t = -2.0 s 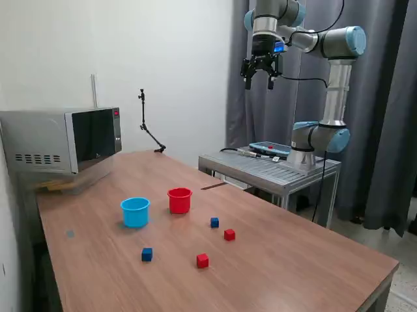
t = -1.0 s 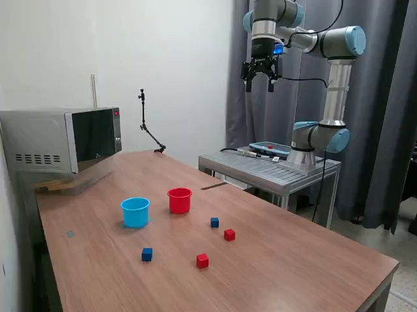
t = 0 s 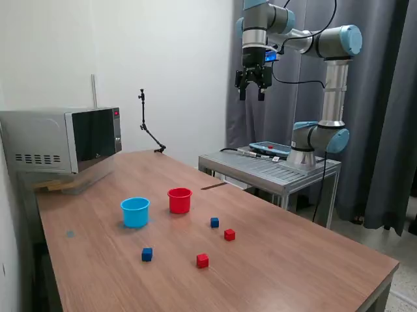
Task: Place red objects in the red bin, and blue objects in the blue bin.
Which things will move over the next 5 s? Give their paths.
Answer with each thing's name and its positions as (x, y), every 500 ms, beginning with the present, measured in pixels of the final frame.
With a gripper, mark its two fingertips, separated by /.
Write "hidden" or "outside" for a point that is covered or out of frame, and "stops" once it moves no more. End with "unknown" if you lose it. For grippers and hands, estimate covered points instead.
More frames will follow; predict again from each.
gripper: (244, 100)/(261, 100) (238, 113)/(248, 114) (238, 139)/(245, 144) (239, 165)/(244, 173) (237, 182)/(239, 193) (234, 199)/(237, 210) (234, 204)/(236, 216) (228, 205)/(229, 216) (220, 208)/(220, 219) (216, 212)/(217, 224) (215, 214)/(219, 226)

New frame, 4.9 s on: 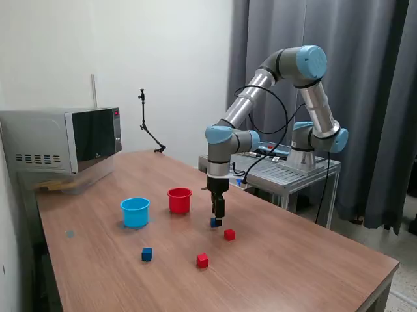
blue cube: (214, 222) (214, 222) (214, 222) (213, 220) (207, 209) (195, 187) (177, 165) (166, 174) (159, 185) (149, 188) (139, 190)
gripper: (215, 214)/(218, 225) (215, 214)/(219, 226) (215, 220)/(217, 224) (212, 222)/(212, 222) (209, 213)/(209, 213) (197, 190)/(197, 190) (178, 167)/(178, 167) (167, 176)/(167, 176) (160, 186)/(160, 186) (149, 190)/(149, 190) (139, 192)/(139, 192)

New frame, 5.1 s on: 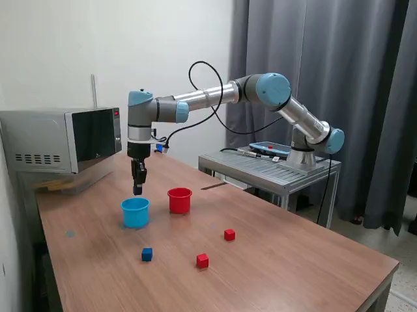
gripper: (138, 192)/(138, 192) (135, 192)/(135, 192) (137, 194)/(137, 194) (135, 184)/(140, 193) (139, 183)/(148, 191) (143, 191)/(153, 200) (145, 210)/(157, 221) (155, 224)/(172, 236) (156, 228)/(180, 238) (151, 228)/(178, 235) (151, 235)/(179, 242)

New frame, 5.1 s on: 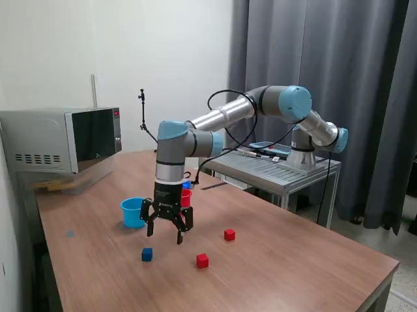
blue cube: (147, 254) (147, 254) (147, 254) (147, 254) (147, 254) (147, 254) (147, 254) (147, 254) (148, 249) (150, 236) (152, 224)
gripper: (152, 236)/(179, 243) (151, 241)/(178, 248) (149, 238)/(168, 250) (159, 238)/(163, 252) (161, 238)/(160, 252) (160, 245)/(159, 260) (153, 245)/(152, 260) (152, 244)/(150, 259) (150, 256)/(150, 256) (148, 252)/(148, 252) (153, 228)/(153, 228)

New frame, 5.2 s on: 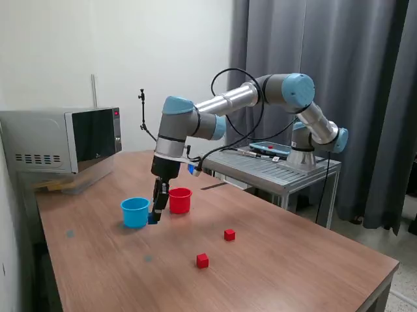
blue cube: (152, 218) (146, 202) (139, 196) (139, 196) hidden hidden hidden hidden hidden hidden hidden
gripper: (156, 219)/(156, 219) (149, 203)/(149, 203) (141, 196)/(141, 196) (141, 196)/(141, 196) (143, 187)/(141, 197) (157, 185)/(159, 195) (198, 188)/(210, 198) (240, 188)/(257, 197) (258, 197)/(275, 208) (255, 206)/(271, 216) (246, 218)/(261, 229)

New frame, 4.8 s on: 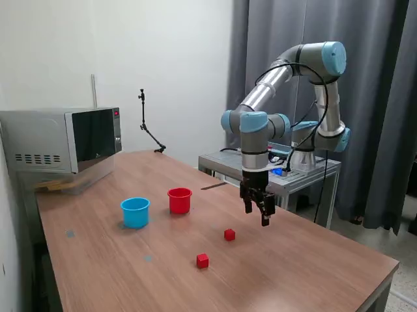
red cube: (229, 235) (229, 235) (229, 235) (229, 235) (229, 235) (229, 235) (227, 233) (223, 219) (216, 199) (204, 192) (193, 185)
gripper: (250, 213)/(266, 225) (240, 220)/(254, 231) (230, 224)/(243, 236) (224, 225)/(238, 236) (224, 226)/(237, 238) (228, 233)/(233, 238) (229, 236)/(229, 236) (225, 222)/(225, 222) (217, 199)/(217, 199) (203, 191)/(203, 191) (193, 187)/(193, 187)

